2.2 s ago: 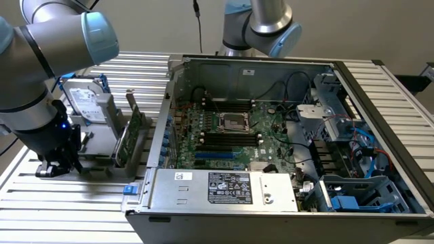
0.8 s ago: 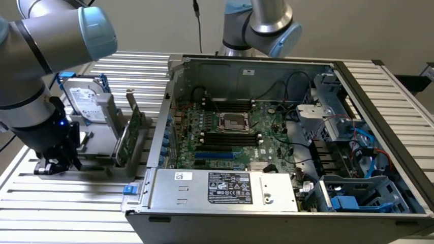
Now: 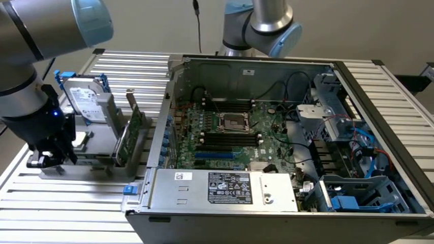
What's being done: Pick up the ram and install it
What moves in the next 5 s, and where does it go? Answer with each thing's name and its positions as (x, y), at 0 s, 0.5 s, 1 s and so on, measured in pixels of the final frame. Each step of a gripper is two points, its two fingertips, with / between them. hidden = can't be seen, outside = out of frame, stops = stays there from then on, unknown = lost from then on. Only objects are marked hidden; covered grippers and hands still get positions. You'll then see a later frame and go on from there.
green RAM stick: (69, 162) (65, 155) (60, 149) (56, 142) (64, 134) (73, 127) (82, 118) (91, 111) (101, 106) (112, 102) (127, 101)
gripper: (72, 161)/(71, 163) (68, 156)/(67, 157) (63, 150)/(63, 151) (64, 142)/(63, 144) (70, 135)/(70, 137) (78, 127)/(77, 129) (86, 119)/(85, 120) (94, 111)/(94, 112) (105, 103)/(104, 105) (117, 100)/(117, 101) (131, 99)/(131, 100)

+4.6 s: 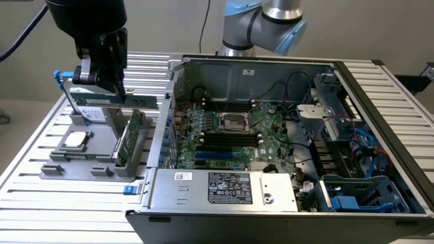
green RAM stick: (115, 101) (130, 101) (145, 101) (159, 100) (173, 101) (186, 101) (201, 101) (212, 101) (222, 100) (231, 98) (233, 95)
gripper: (120, 99)/(119, 101) (134, 99)/(133, 100) (148, 99)/(148, 101) (162, 100)/(162, 101) (177, 100)/(176, 101) (191, 100)/(191, 102) (205, 101)/(205, 102) (219, 101)/(219, 103) (231, 101)/(232, 103) (236, 97)/(236, 98) (238, 93)/(238, 94)

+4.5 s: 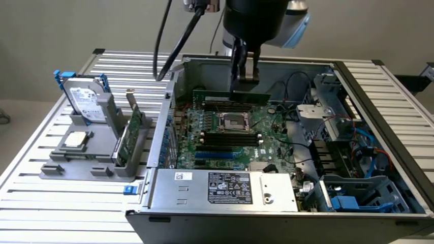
green RAM stick: (231, 98) (233, 95) (235, 92) (237, 90) (239, 88) (240, 89) (240, 89) (240, 89) (240, 89) (238, 90) (235, 94)
gripper: (236, 97)/(236, 98) (238, 93)/(238, 94) (239, 89)/(239, 90) (240, 87)/(240, 88) (243, 88)/(243, 89) (243, 88)/(243, 89) (243, 88)/(243, 89) (243, 88)/(243, 89) (243, 88)/(243, 89) (242, 89)/(242, 90) (238, 92)/(238, 93)

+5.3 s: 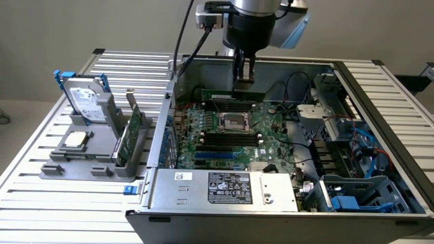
green RAM stick: (233, 96) (233, 101) (233, 105) (233, 108) (233, 112) (234, 115) (234, 119) (235, 121) (234, 124) (233, 126) (233, 129)
gripper: (236, 95)/(236, 96) (236, 100)/(236, 101) (236, 104)/(236, 105) (235, 108)/(235, 109) (235, 111)/(235, 112) (236, 114)/(236, 115) (237, 117)/(237, 118) (237, 119)/(237, 120) (237, 122)/(237, 123) (236, 125)/(236, 126) (236, 127)/(236, 128)

